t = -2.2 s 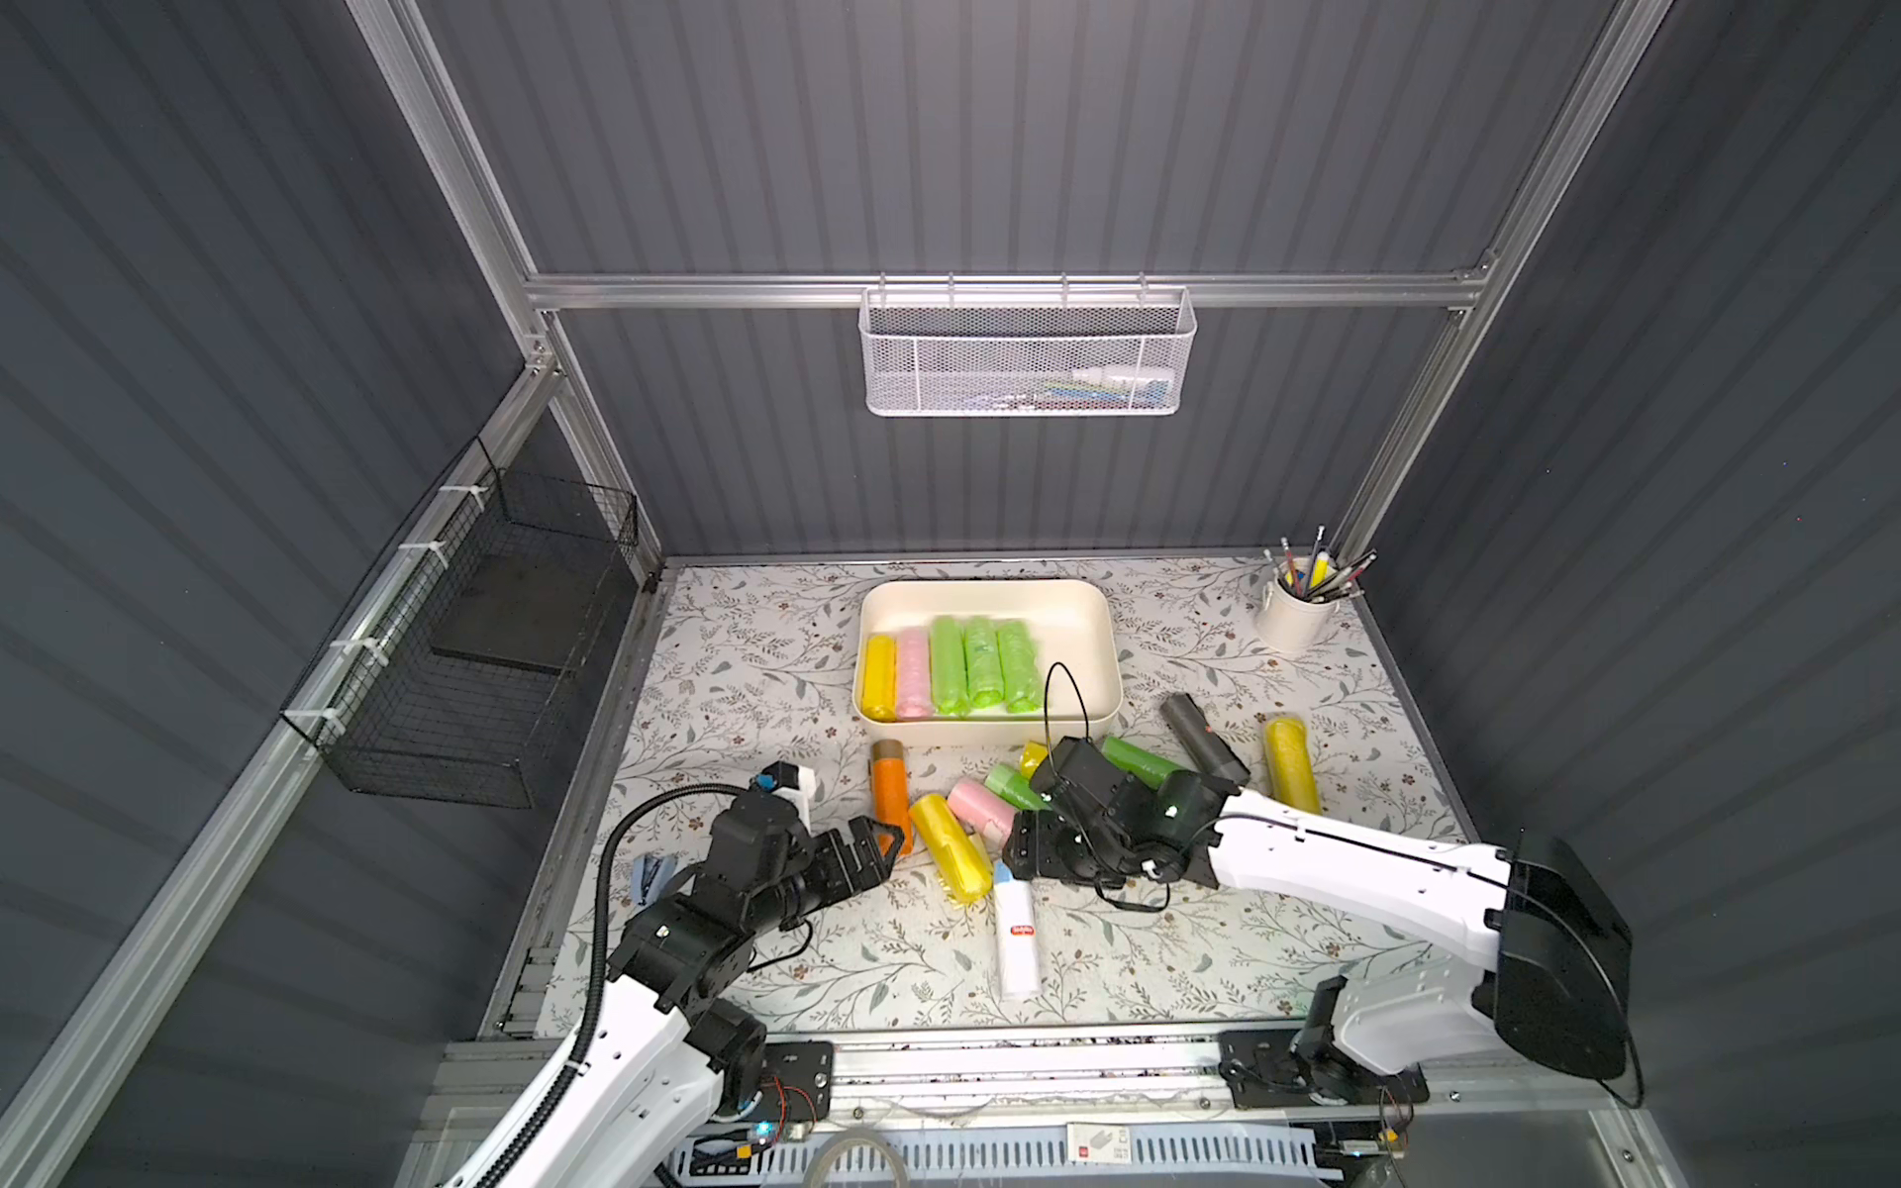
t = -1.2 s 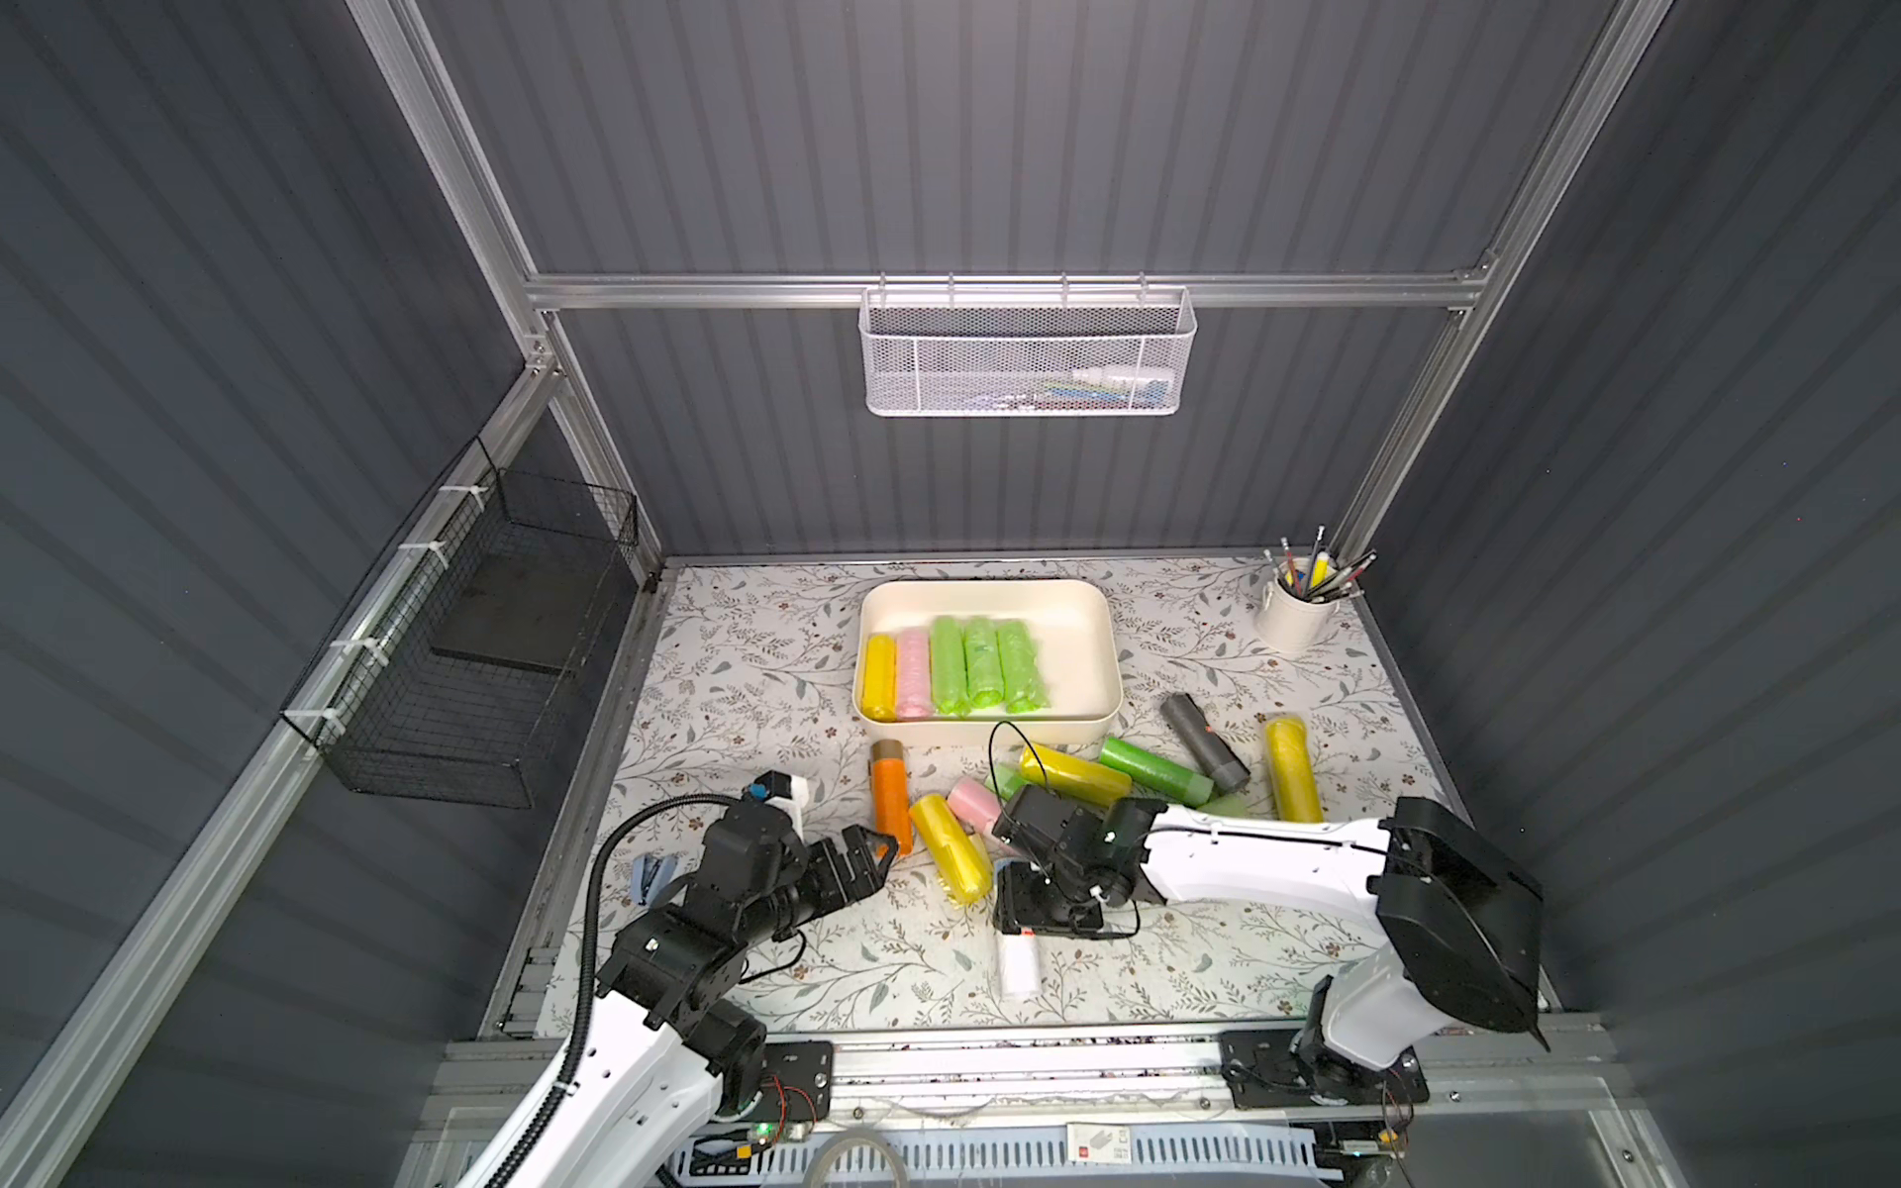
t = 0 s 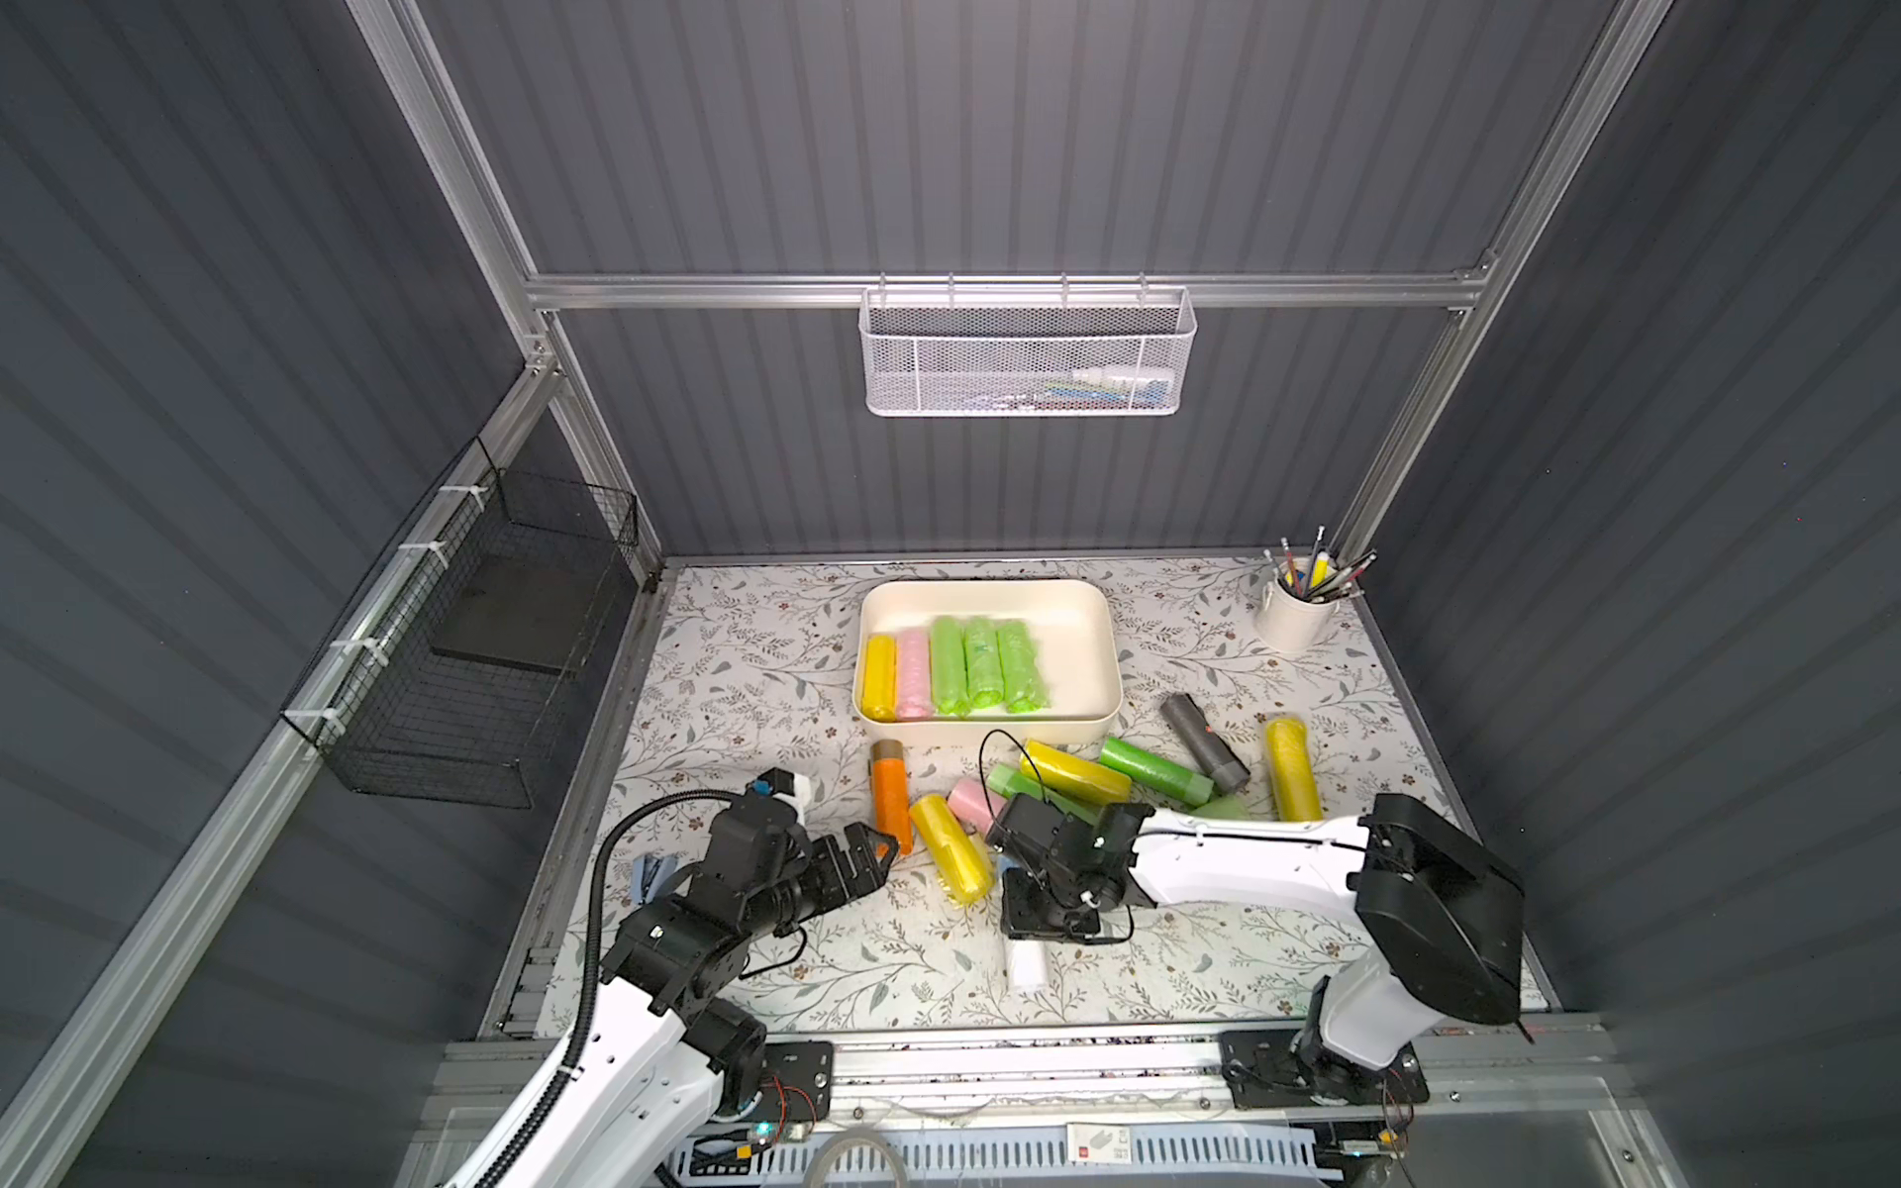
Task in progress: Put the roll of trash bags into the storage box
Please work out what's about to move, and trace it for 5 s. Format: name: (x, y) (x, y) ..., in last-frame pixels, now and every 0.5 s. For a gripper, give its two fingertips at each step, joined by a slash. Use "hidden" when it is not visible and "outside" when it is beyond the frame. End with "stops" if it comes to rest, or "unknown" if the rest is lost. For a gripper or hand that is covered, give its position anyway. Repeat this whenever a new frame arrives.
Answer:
white roll with blue end: (1022, 924) (1019, 906) (1013, 888) (1019, 852) (1034, 817) (1066, 767) (1060, 717) (1053, 671) (1063, 634) stops
left gripper: (894, 841)/(879, 885) (897, 838)/(882, 882) (906, 832)/(891, 876) (915, 826)/(894, 870) (939, 802)/(909, 846) (961, 762)/(931, 804) (982, 723)/(952, 763) (1000, 692)/(968, 731) stops
right gripper: (1007, 891)/(1007, 933) (1010, 870)/(1004, 915) (1004, 855)/(998, 900) (1013, 823)/(1001, 867) (1031, 793)/(1022, 835) (1060, 751)/(1054, 790) (1052, 704)/(1051, 741) (1046, 659)/(1044, 693) (1055, 620)/(1052, 652) stops

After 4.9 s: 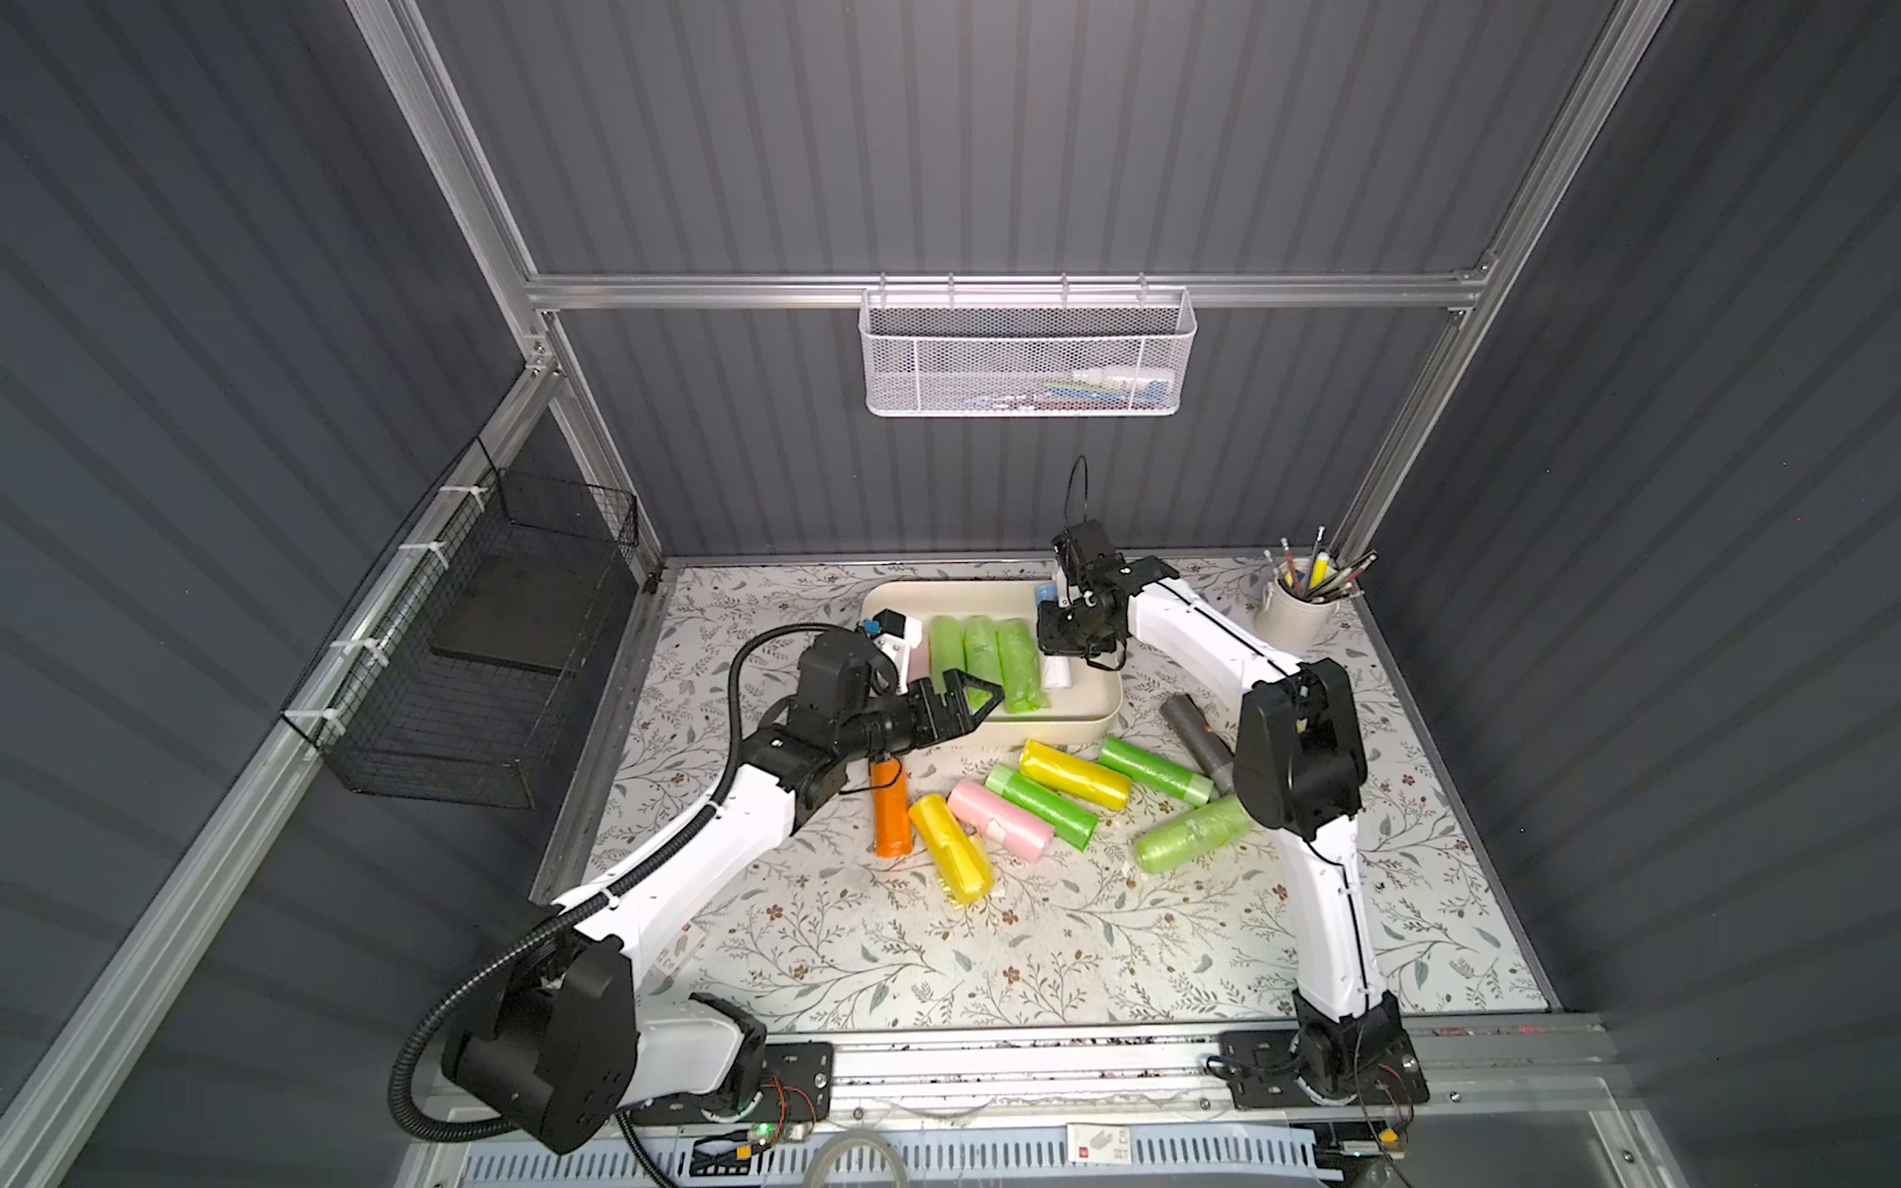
left gripper: (1004, 689)/(968, 731) (1001, 695)/(968, 734) (999, 699)/(967, 738) (994, 701)/(964, 741) (969, 703)/(946, 746) (928, 735)/(916, 781) (904, 766)/(902, 814) stops
right gripper: (1043, 615)/(1043, 650) (1040, 618)/(1040, 653) (1038, 620)/(1038, 655) (1037, 605)/(1033, 640) (1051, 571)/(1041, 608) (1046, 644)/(1037, 686) (1040, 753)/(1040, 800) (1057, 794)/(1069, 843) (1062, 814)/(1079, 862) stops

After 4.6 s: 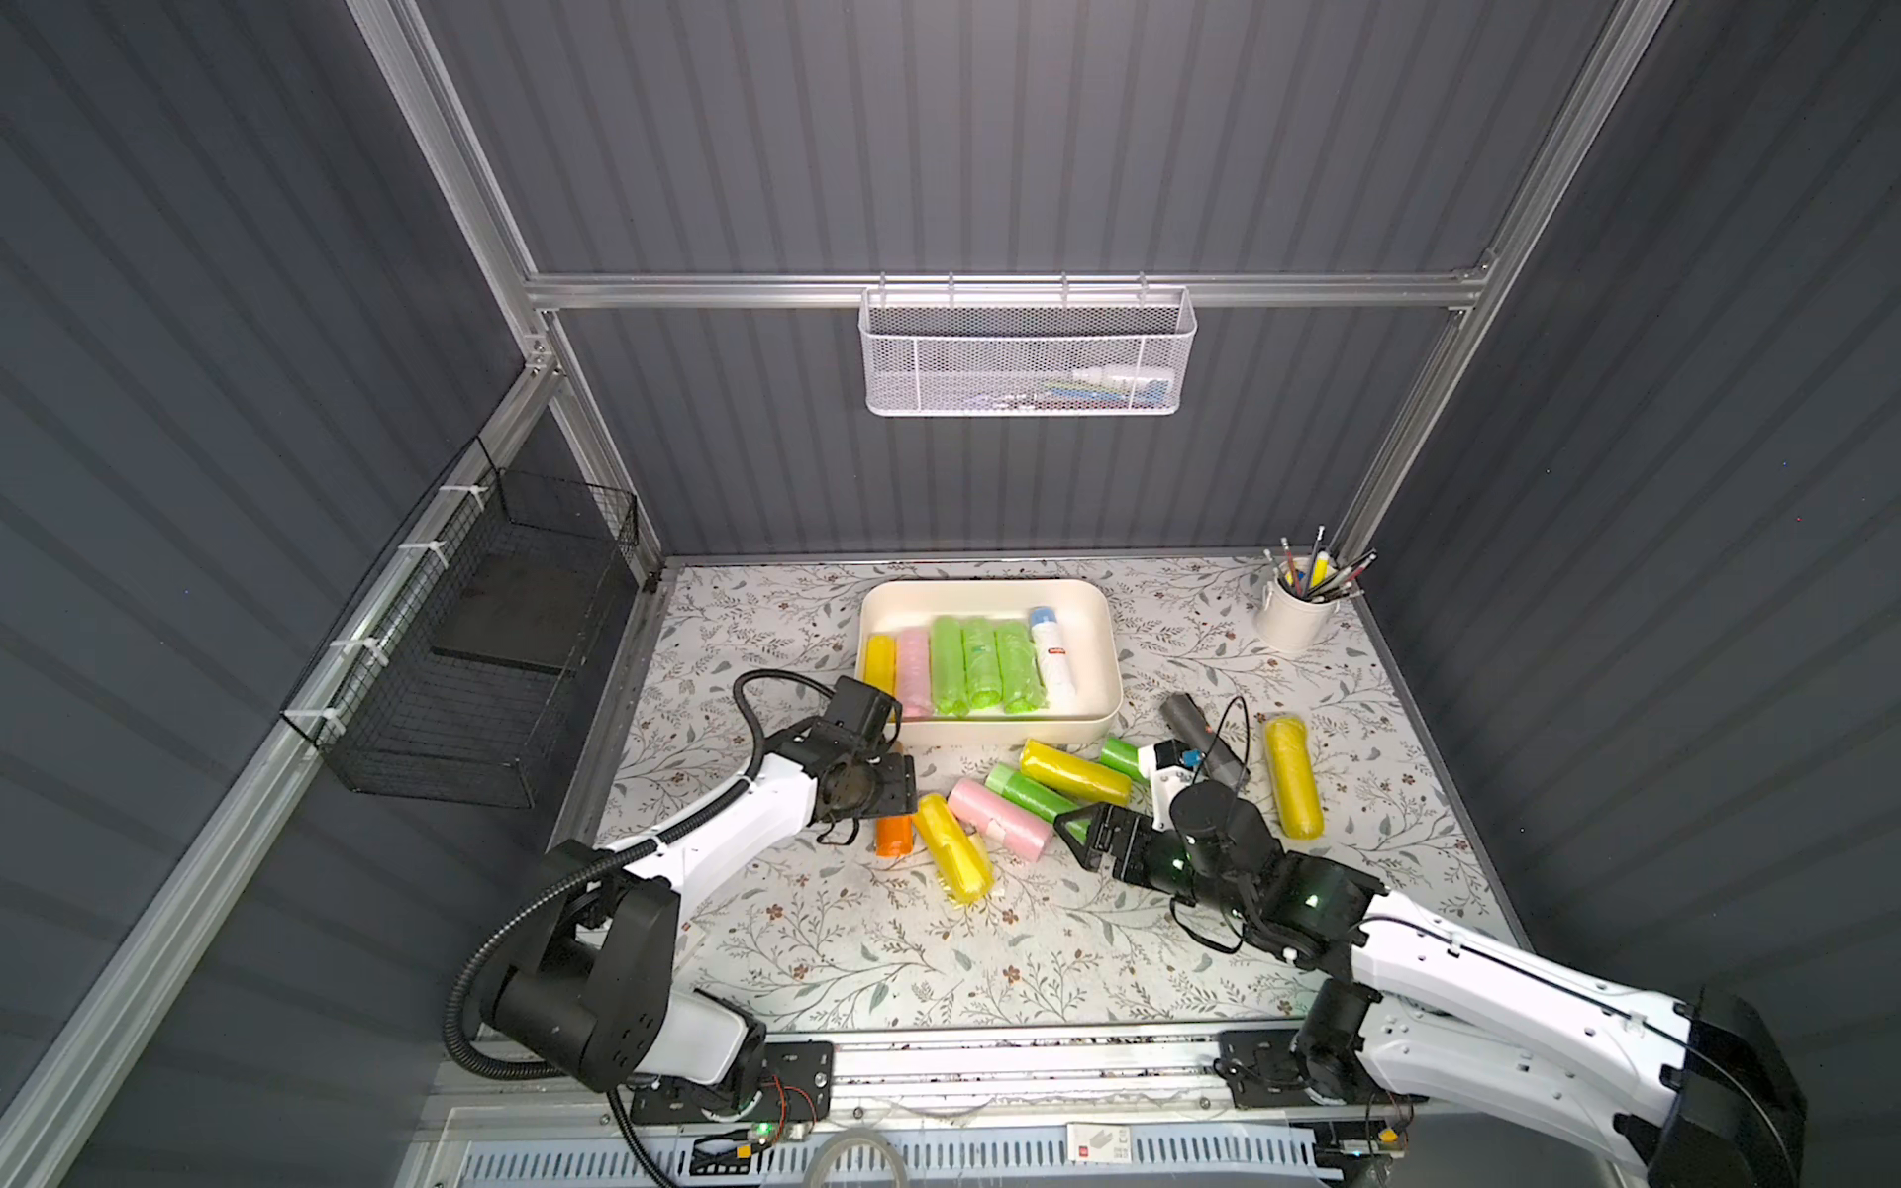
orange roll with grey end: (891, 796) (891, 796) (891, 796) (890, 795) (888, 785) (888, 766) (905, 720) (923, 677) (950, 646) (999, 618) (1054, 631)
left gripper: (909, 763)/(912, 811) (913, 767)/(914, 813) (915, 770)/(914, 814) (913, 770)/(910, 811) (908, 760)/(906, 803) (906, 745)/(906, 790) (921, 703)/(921, 745) (937, 662)/(937, 703) (966, 631)/(965, 669) (1016, 605)/(1014, 640) (1069, 616)/(1065, 648)
right gripper: (1060, 817)/(1078, 864) (1059, 817)/(1078, 866) (1058, 817)/(1078, 867) (1058, 816)/(1078, 866) (1056, 810)/(1077, 860) (1051, 802)/(1072, 849) (1061, 771)/(1084, 816) (1073, 745)/(1097, 790) (1088, 743)/(1112, 787) (1097, 734)/(1124, 776) (1128, 737)/(1155, 784)

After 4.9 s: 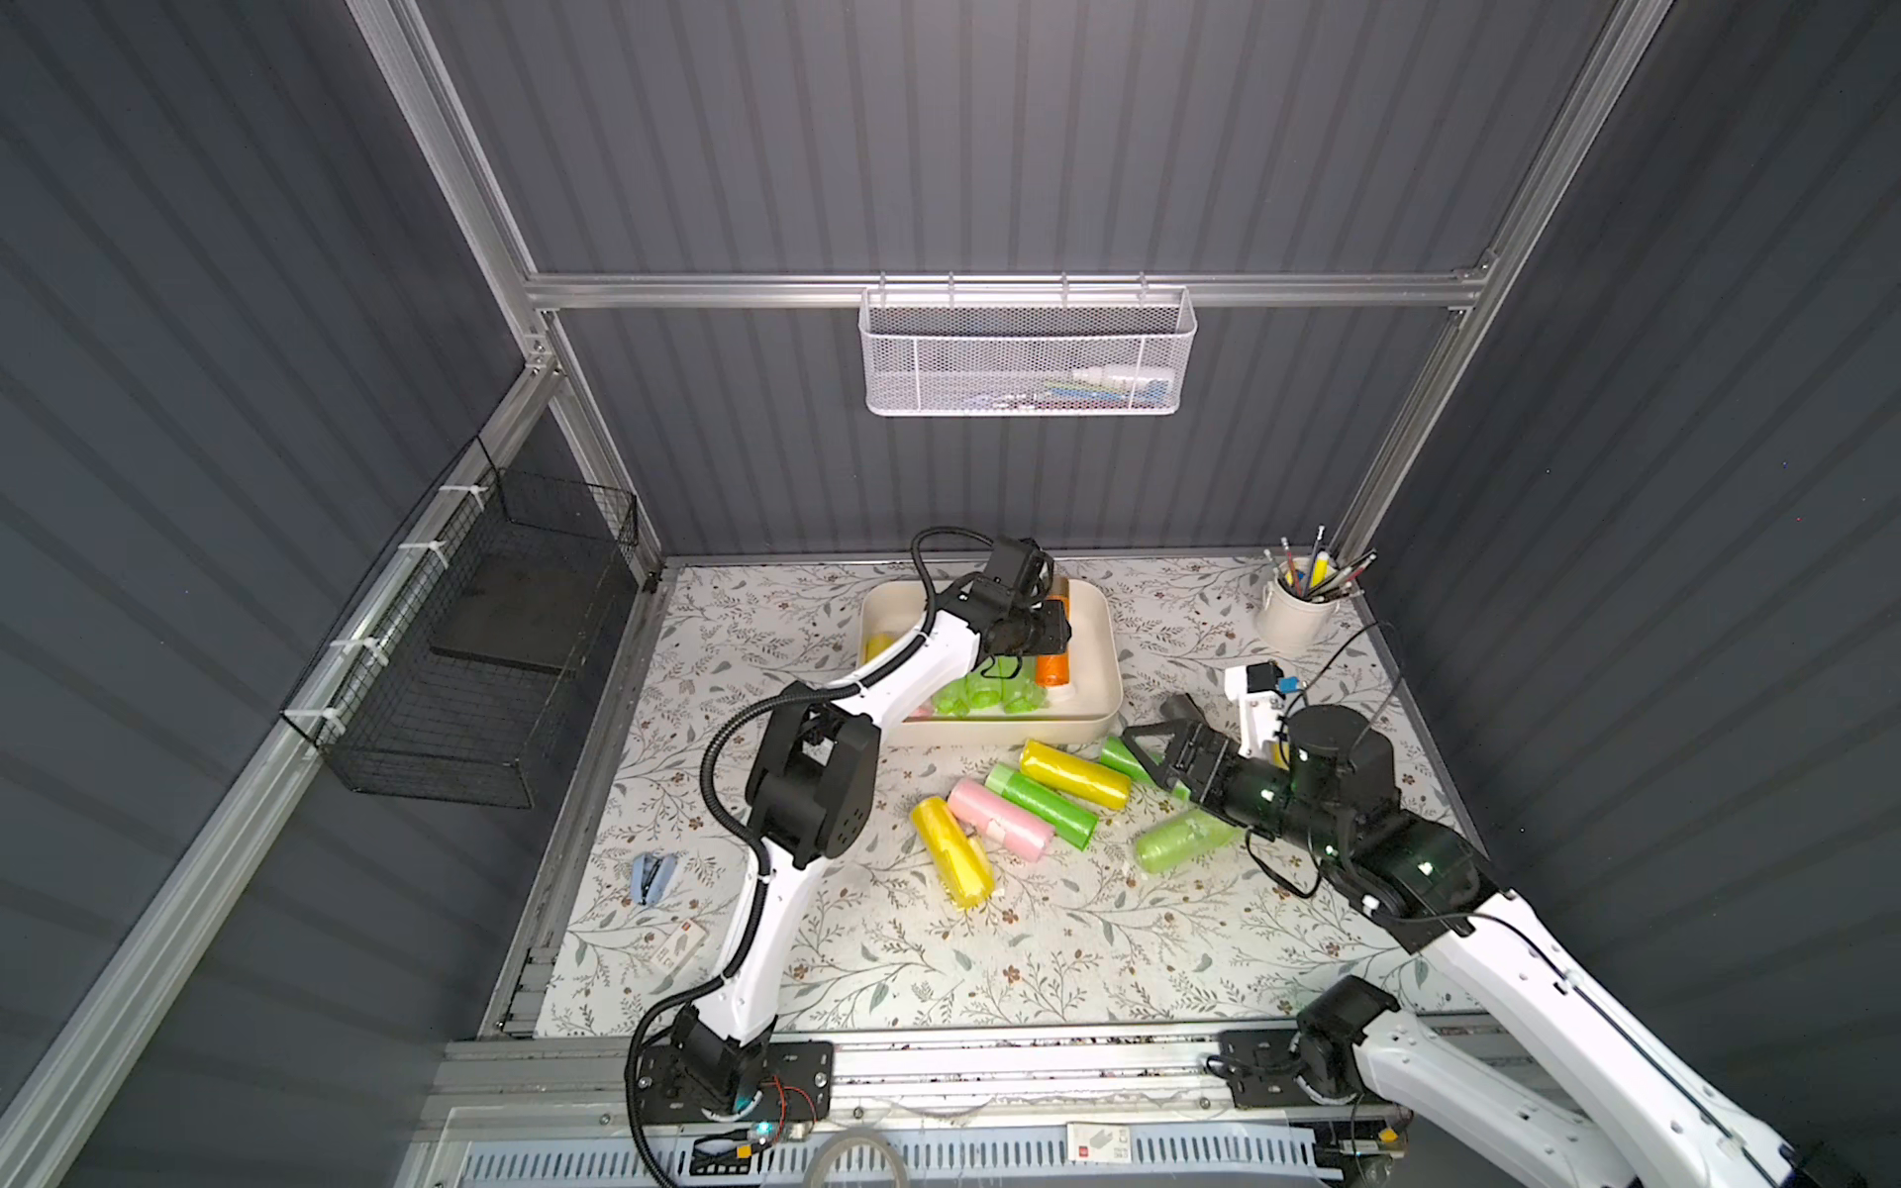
orange roll with grey end: (1051, 630) (1066, 635) (1079, 642) stops
left gripper: (1066, 615)/(1063, 647) (1079, 621)/(1073, 651) (1091, 625)/(1083, 653) (1098, 607)/(1092, 639) (1073, 580)/(1065, 623) (984, 649)/(978, 702) (915, 741)/(907, 797) (893, 797)/(881, 851) (870, 852)/(855, 906) stops
right gripper: (1126, 734)/(1152, 781) (1139, 748)/(1167, 794) (1150, 761)/(1179, 805) (1153, 765)/(1180, 809) (1158, 770)/(1182, 814) (1154, 767)/(1170, 811) (1112, 767)/(1119, 815) (1034, 785)/(1035, 832) (956, 802)/(950, 849) (942, 812)/(939, 860) (934, 826)/(936, 871)

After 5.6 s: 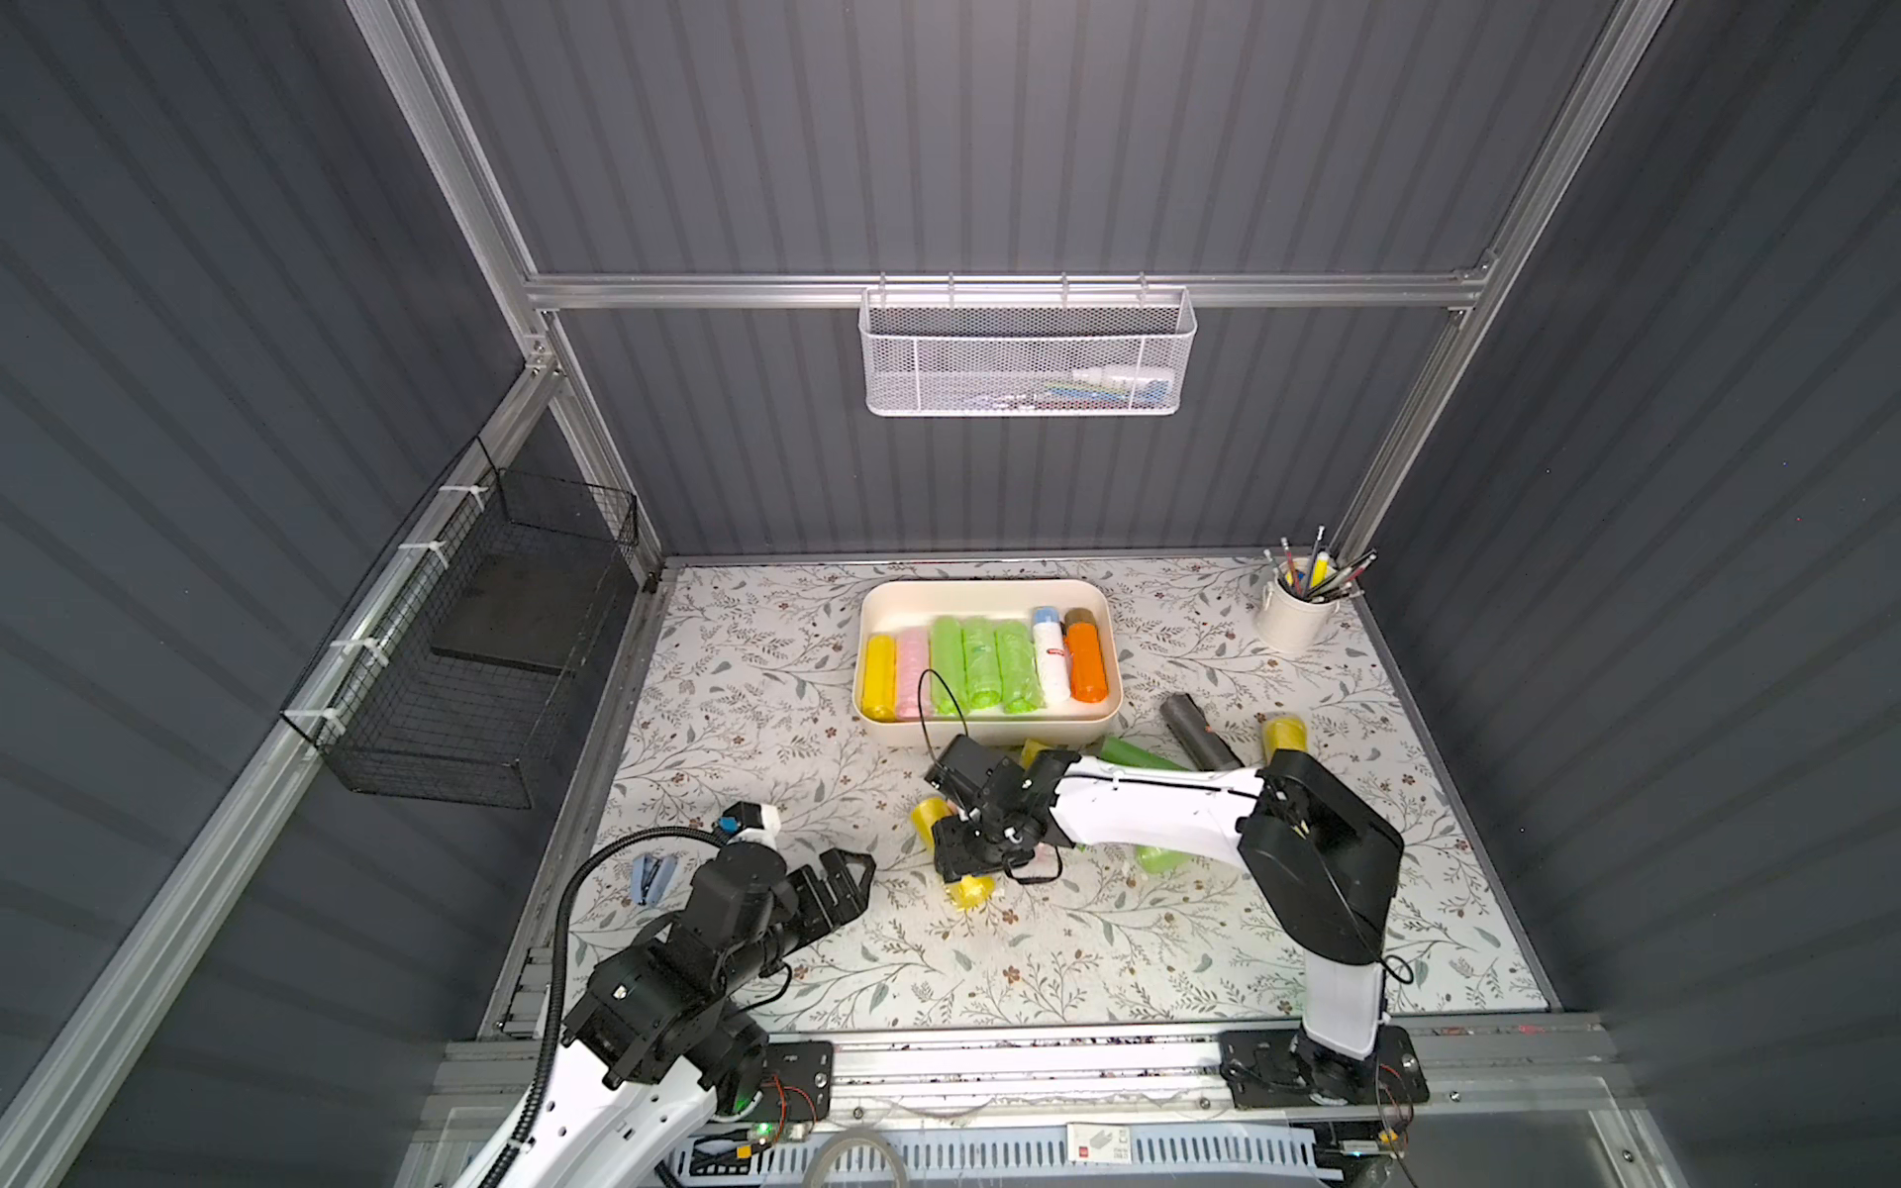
yellow trash bag roll: (954, 852) (950, 852) (955, 816) (959, 779) (1005, 727) (1043, 685) (1051, 651) (1063, 639) stops
left gripper: (873, 858)/(861, 909) (873, 858)/(864, 909) (891, 835)/(881, 886) (908, 812)/(897, 863) (947, 772)/(929, 820) (961, 745)/(942, 795) (965, 733)/(947, 785) (979, 719)/(963, 768) stops
right gripper: (936, 835)/(942, 879) (939, 832)/(942, 876) (947, 801)/(948, 842) (955, 770)/(955, 809) (1002, 718)/(1002, 757) (1037, 678)/(1040, 714) (1046, 640)/(1044, 674) (1057, 623)/(1054, 657) (1066, 620)/(1063, 653) (1066, 617)/(1061, 651) (1066, 579)/(1057, 613)

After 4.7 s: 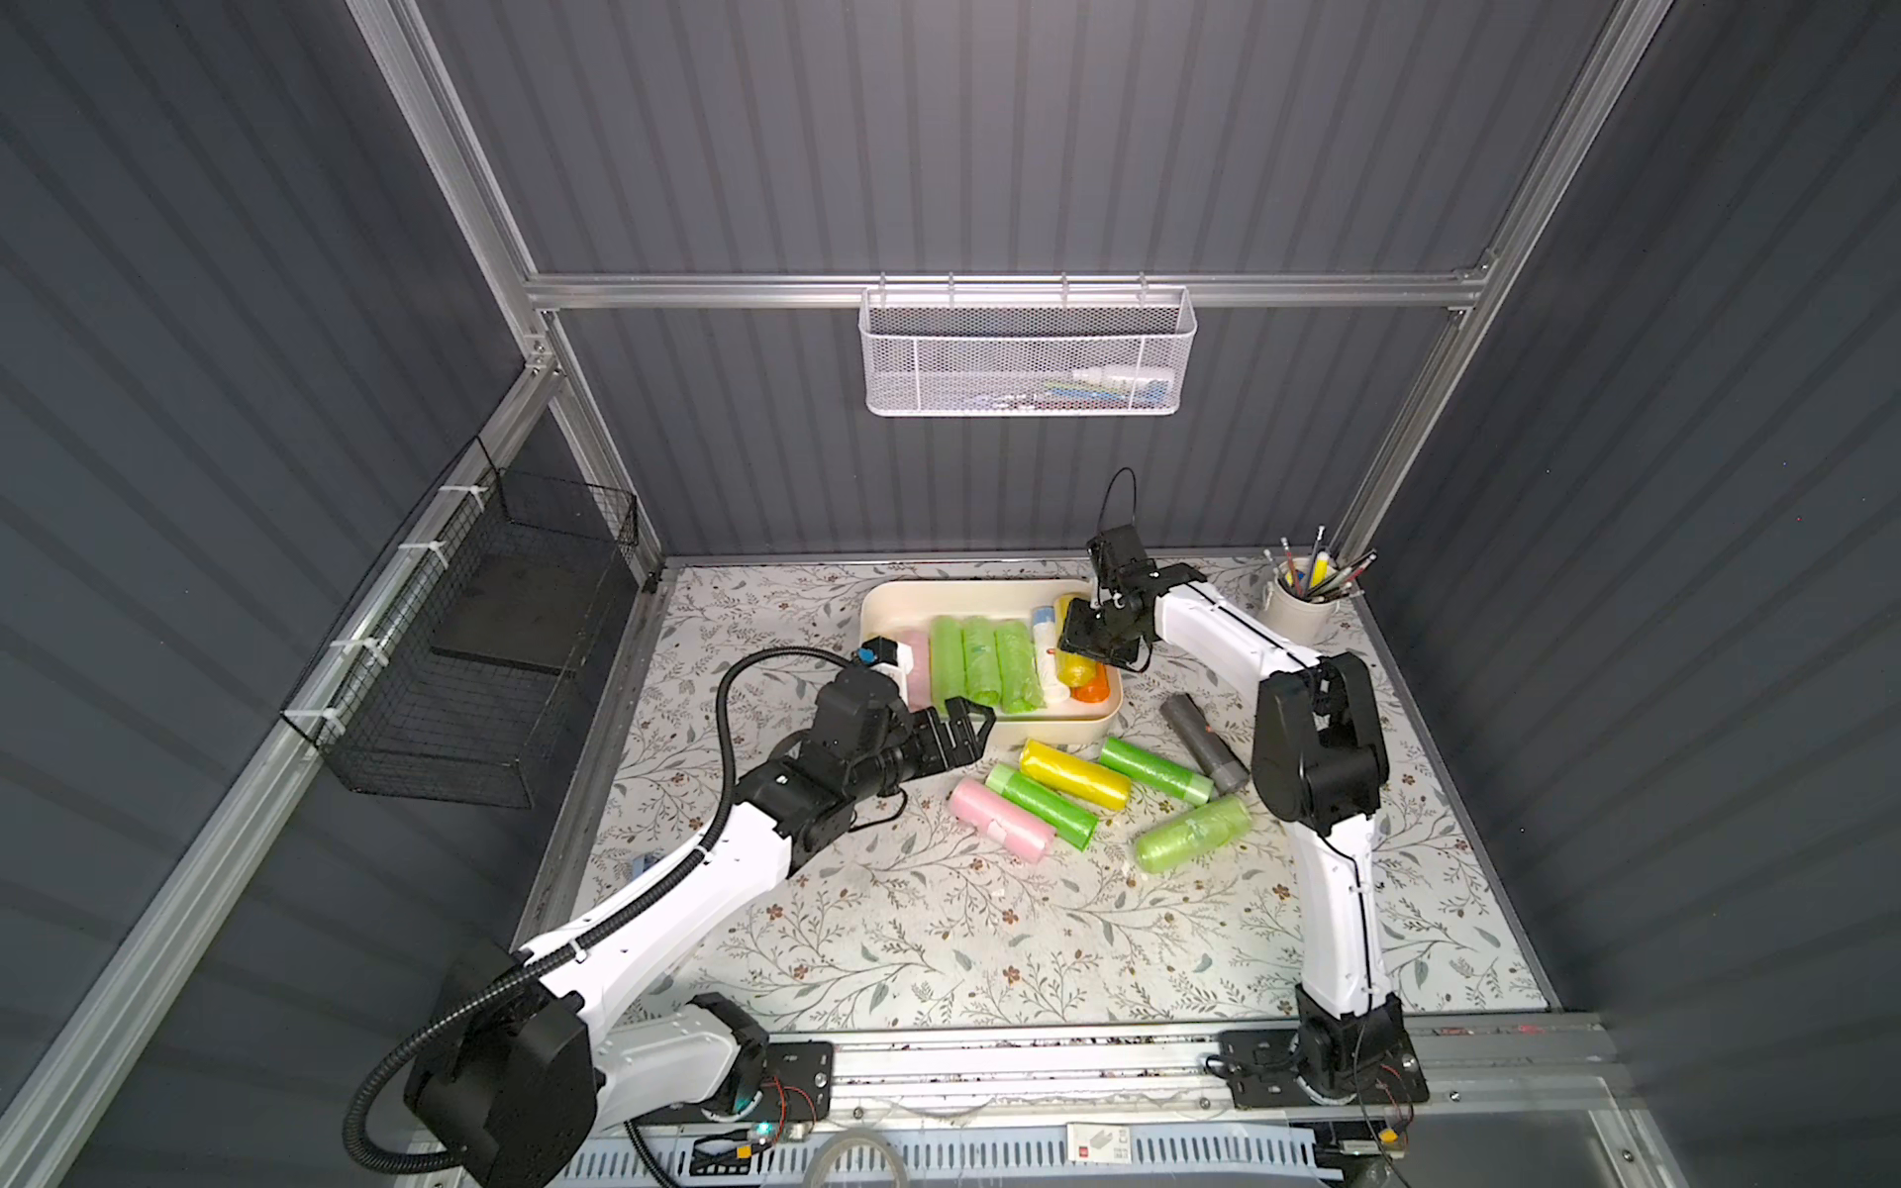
left gripper: (995, 710)/(977, 757) (986, 716)/(971, 763) (986, 722)/(968, 772) (967, 742)/(963, 788) (967, 762)/(973, 803) (1016, 778)/(1025, 817) (1027, 788)/(1028, 824) (1025, 790)/(1018, 832) (1030, 789)/(1017, 832) (1039, 787)/(1024, 832) (1049, 784)/(1031, 832)
right gripper: (1066, 615)/(1060, 650) (1066, 555)/(1054, 588) (1093, 615)/(1099, 653) (1105, 709)/(1121, 751) (1113, 781)/(1138, 826) (1111, 790)/(1138, 838) (1117, 794)/(1142, 842) stops

